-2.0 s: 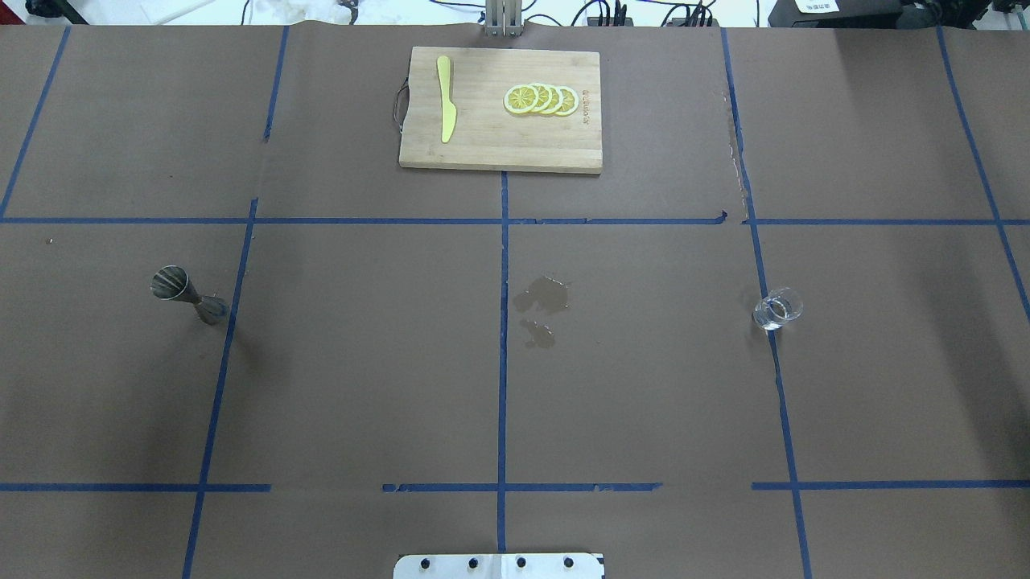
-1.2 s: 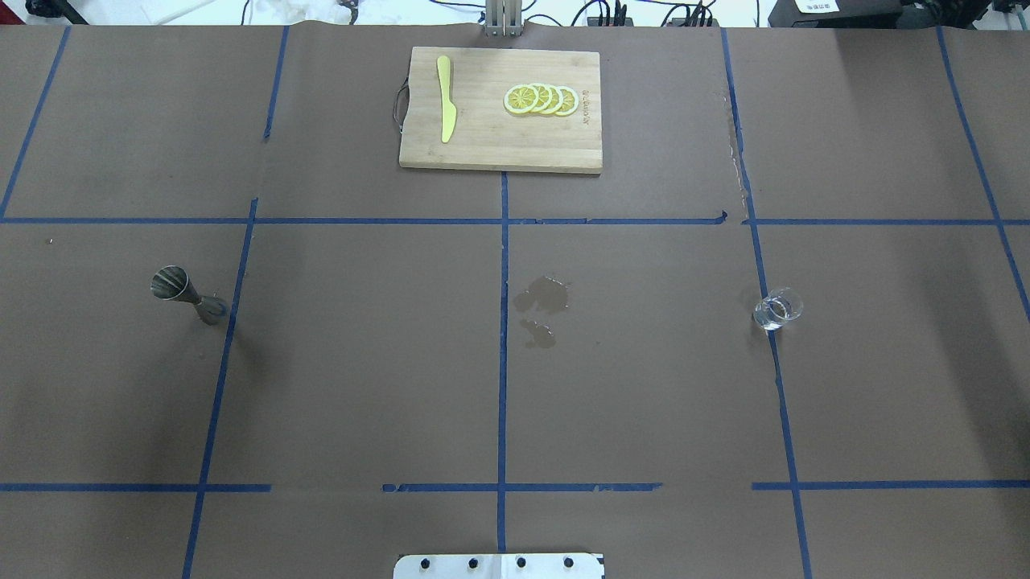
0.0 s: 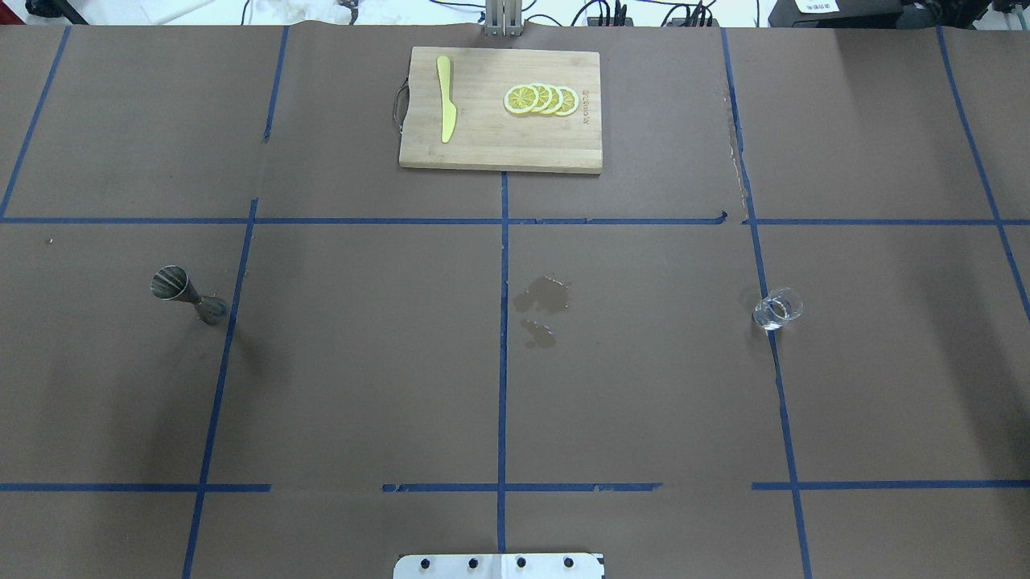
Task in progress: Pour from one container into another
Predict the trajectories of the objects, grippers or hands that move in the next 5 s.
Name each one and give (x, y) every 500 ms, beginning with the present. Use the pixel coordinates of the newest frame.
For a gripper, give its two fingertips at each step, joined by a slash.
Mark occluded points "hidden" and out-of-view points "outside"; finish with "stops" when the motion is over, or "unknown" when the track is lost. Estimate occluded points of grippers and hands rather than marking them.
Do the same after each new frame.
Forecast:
robot's left gripper: outside outside outside (51, 192)/(106, 193) (74, 230)/(134, 229) (81, 254)/(148, 258) (88, 285)/(156, 288) (107, 296)/(174, 300) (138, 299)/(203, 303) (146, 294)/(210, 296) (164, 294)/(224, 293)

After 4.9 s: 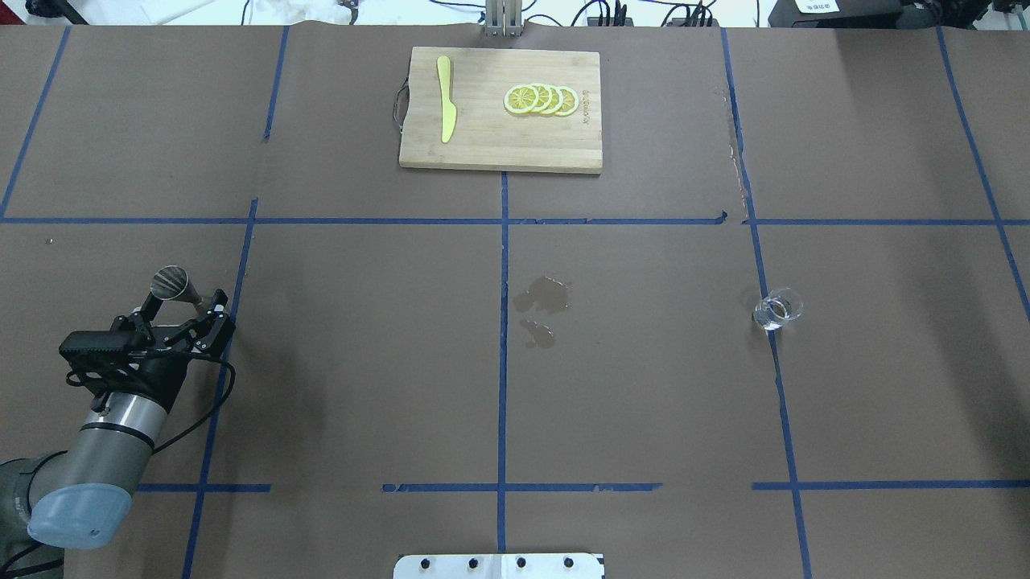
steel double-cone jigger: (190, 296) (190, 296) (190, 296) (190, 296) (190, 296) (190, 296) (190, 296) (190, 292) (187, 286) (181, 273) (178, 267)
robot's left gripper: (162, 294)/(223, 293) (173, 294)/(232, 293) (179, 294)/(238, 293) (179, 297)/(239, 296) (182, 294)/(236, 294) (184, 291)/(231, 290) (187, 289)/(226, 288) (197, 284)/(213, 284) (194, 276)/(208, 276) (192, 263)/(206, 263) (188, 256)/(202, 256)

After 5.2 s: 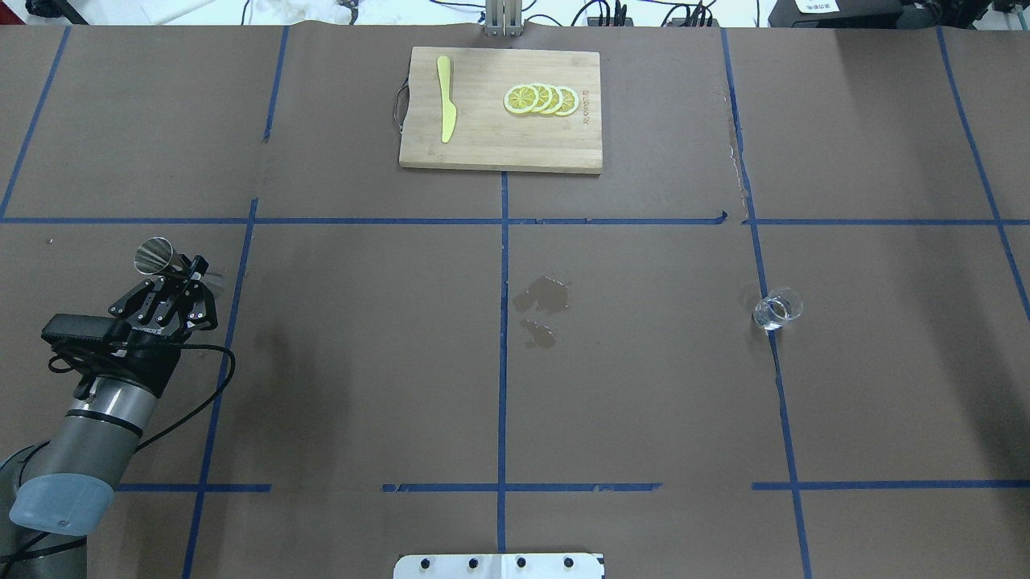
steel double-cone jigger: (179, 269) (177, 270) (181, 268) (188, 266) (200, 265) (213, 262) stops
robot's left gripper: (189, 258)/(203, 259) (185, 258)/(199, 258) (190, 254)/(204, 255) (195, 253)/(210, 254) (213, 249)/(228, 251) (219, 248)/(234, 249) stops
robot's right gripper: outside outside (1025, 193)/outside (906, 182)/(963, 177) (824, 195)/(883, 194) (777, 240)/(842, 237) (759, 293)/(827, 289) (750, 317)/(815, 315) (742, 317)/(806, 316) stops

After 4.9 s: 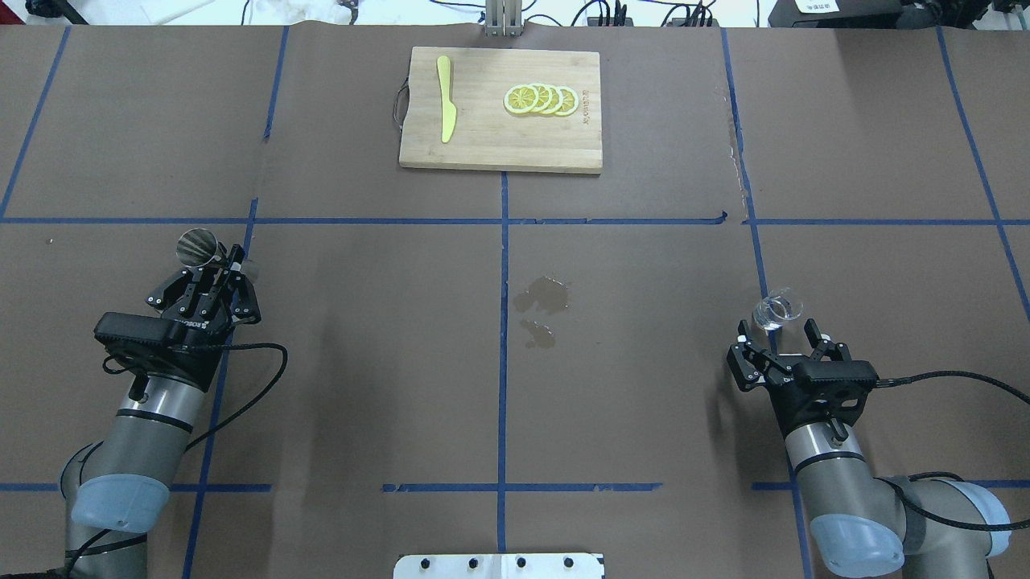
steel double-cone jigger: (217, 261) (217, 261) (217, 261) (217, 261) (217, 261) (217, 261) (217, 261) (217, 261) (220, 261) (237, 261) (322, 271)
small clear glass beaker: (777, 310) (777, 310) (777, 310) (777, 310) (777, 310) (777, 310) (776, 310) (775, 307) (769, 300) (738, 289) (661, 271)
robot's left gripper: (225, 246)/(240, 247) (225, 246)/(240, 247) (224, 246)/(239, 248) (224, 246)/(239, 248) (224, 246)/(239, 248) (224, 246)/(239, 248) (224, 246)/(239, 248) (224, 245)/(239, 247) (224, 245)/(239, 247) (261, 250)/(275, 252) (330, 261)/(344, 265)
robot's right gripper: (742, 320)/(804, 319) (744, 312)/(805, 312) (737, 303)/(798, 304) (738, 298)/(798, 300) (741, 294)/(796, 297) (742, 295)/(796, 297) (744, 295)/(794, 297) (754, 293)/(786, 294) (750, 285)/(783, 286) (701, 273)/(734, 271) (633, 256)/(668, 252)

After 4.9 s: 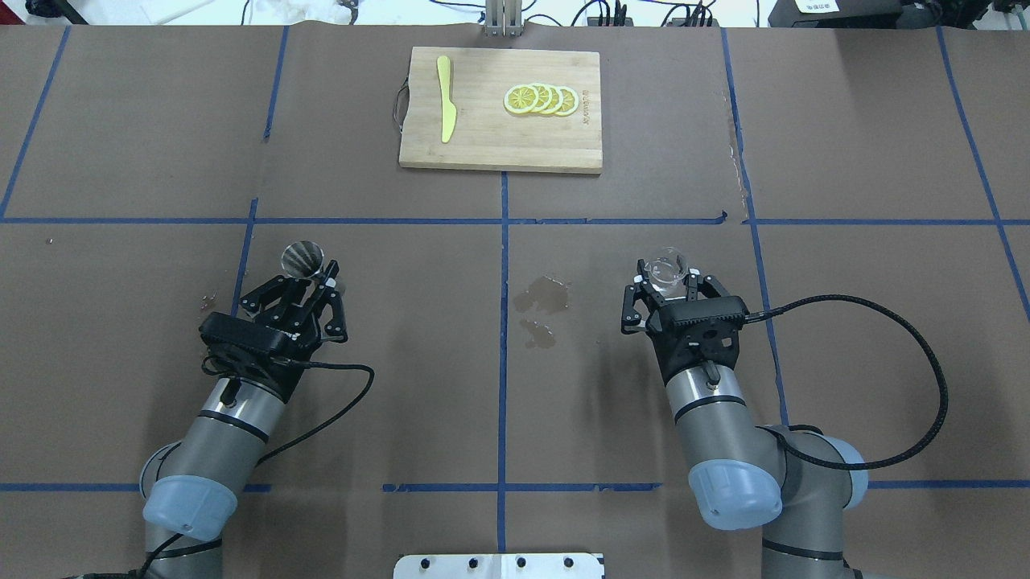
steel double-cone jigger: (314, 270) (371, 279) (428, 287) (460, 293) (480, 298) hidden hidden hidden hidden hidden hidden
small clear glass beaker: (666, 272) (625, 264) (584, 257) (556, 253) (534, 250) (527, 249) (527, 248) (529, 248) (532, 249) stops
robot's left gripper: (322, 260)/(336, 264) (372, 271)/(385, 277) (445, 281)/(457, 289) (468, 290)/(480, 299) (490, 294)/(501, 304) (508, 295)/(519, 305) (515, 295)/(526, 305) stops
robot's right gripper: (640, 258)/(675, 254) (595, 245)/(632, 237) (554, 245)/(593, 234) (530, 250)/(569, 236) (509, 248)/(548, 232) (503, 249)/(541, 230) (507, 250)/(543, 230) (516, 247)/(551, 225) (520, 249)/(552, 226) (526, 250)/(555, 225) (531, 248)/(558, 222)

